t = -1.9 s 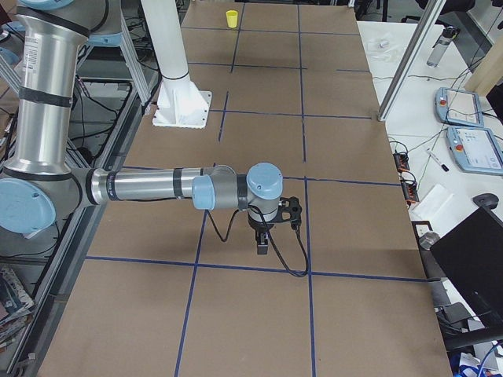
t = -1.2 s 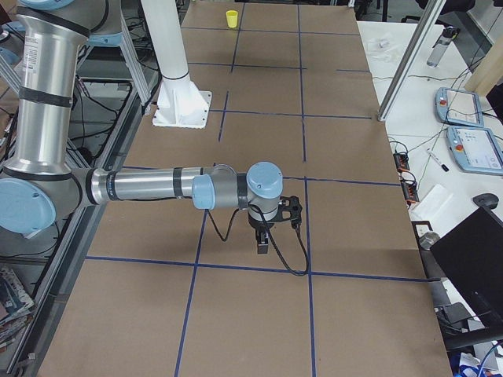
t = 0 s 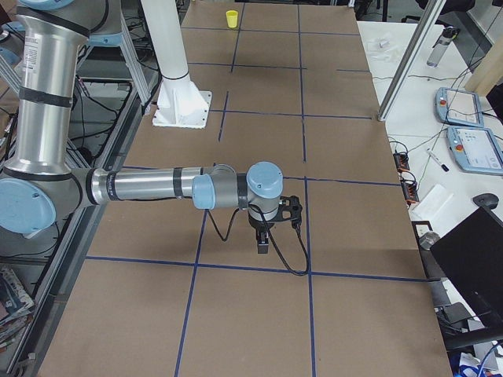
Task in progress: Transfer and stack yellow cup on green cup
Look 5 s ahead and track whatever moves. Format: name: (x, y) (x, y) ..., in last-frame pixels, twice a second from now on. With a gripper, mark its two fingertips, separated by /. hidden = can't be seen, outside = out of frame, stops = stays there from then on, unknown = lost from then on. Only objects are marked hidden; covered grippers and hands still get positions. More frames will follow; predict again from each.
robot's left gripper: outside outside/(281, 5) (268, 5)/(273, 16) (255, 7)/(264, 16) (243, 7)/(255, 15) (232, 14)/(246, 17) (231, 20)/(244, 20) (230, 22)/(243, 21) (227, 25)/(240, 24) (223, 23)/(235, 23) (221, 22)/(234, 22)

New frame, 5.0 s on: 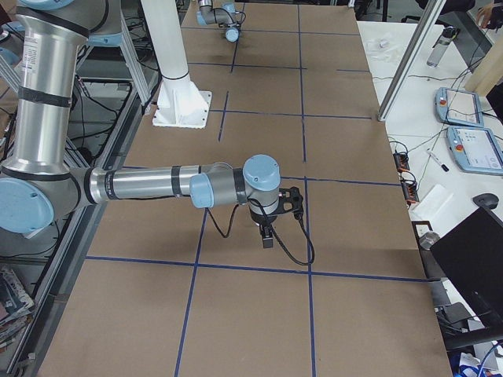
robot's left gripper: (221, 22)/(234, 22) (221, 21)/(234, 21) (221, 18)/(234, 19) (222, 17)/(234, 18) (223, 16)/(234, 17) (229, 11)/(239, 12) outside outside outside outside outside
robot's right gripper: (264, 217)/(267, 243) (263, 218)/(267, 244) (264, 217)/(268, 243) (264, 218)/(268, 243) (264, 217)/(268, 243) (264, 217)/(268, 243) (264, 218)/(268, 243) (265, 218)/(269, 244) (265, 218)/(269, 244) (269, 215)/(272, 241) (277, 206)/(281, 231)

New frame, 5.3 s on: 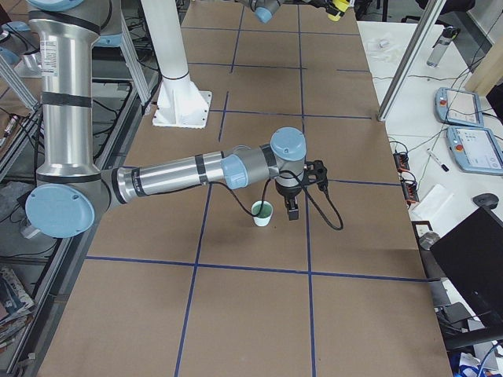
yellow cup: (338, 9) (329, 32) (321, 52) (313, 72) (311, 76) (310, 78) (310, 78) (310, 78) (310, 78) (310, 77) (318, 65)
robot's left gripper: (338, 10)/(341, 17) (325, 38)/(326, 45) (319, 59)/(319, 67) (315, 72)/(316, 80) (313, 77)/(314, 86) stops
robot's right gripper: (288, 191)/(292, 215) (304, 156)/(308, 178) (309, 119)/(312, 139) (317, 91)/(317, 108) (329, 66)/(328, 80) (323, 64)/(323, 77) (315, 71)/(316, 83) (310, 75)/(312, 85) (310, 80)/(311, 83) (311, 81)/(311, 81) (315, 73)/(315, 74)

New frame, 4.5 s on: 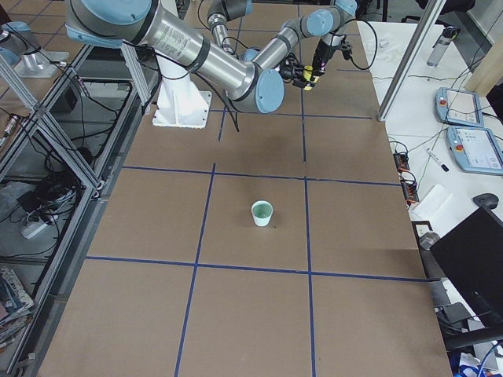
yellow cup: (310, 78) (317, 66) (327, 52) (335, 54) (338, 70) (337, 87) (323, 109) (304, 134) (280, 164) (266, 187) (265, 195)
robot's left gripper: (311, 77)/(312, 87) (310, 75)/(311, 87) (308, 77)/(309, 89) (309, 76)/(310, 88) (322, 60)/(322, 72) (329, 50)/(328, 63) (327, 37)/(326, 50) (315, 32)/(314, 44) (301, 30)/(298, 40) (296, 29)/(294, 38) (296, 29)/(294, 37)
robot's right gripper: (311, 81)/(311, 81) (315, 74)/(315, 75) (329, 55)/(329, 55) (342, 50)/(342, 50) (346, 68)/(346, 69) (340, 92)/(340, 92) (326, 116)/(326, 117) (304, 138)/(305, 138) (279, 171)/(279, 172) (268, 193)/(268, 194) (268, 202)/(268, 203)

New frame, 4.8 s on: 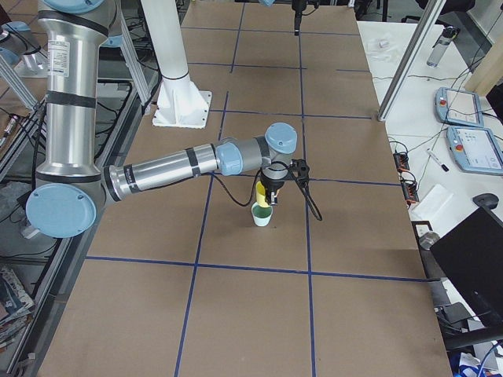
yellow cup: (265, 194) (265, 197) (265, 200) (266, 202) (264, 206) (262, 210) hidden hidden hidden hidden hidden
robot's left gripper: (296, 29)/(294, 37) (296, 29)/(294, 37) (296, 29)/(294, 37) (296, 29)/(294, 37) (296, 29)/(294, 37) (296, 28)/(294, 37) (300, 17)/(297, 25) (301, 1)/(297, 8) outside/(283, 5) outside/(278, 6) outside/(277, 6)
robot's right gripper: (268, 200)/(268, 200) (269, 207)/(269, 208) (270, 210)/(270, 210) (270, 208)/(270, 209) (268, 204)/(270, 214) (270, 196)/(274, 218) (258, 217)/(261, 242) (253, 225)/(253, 250) stops

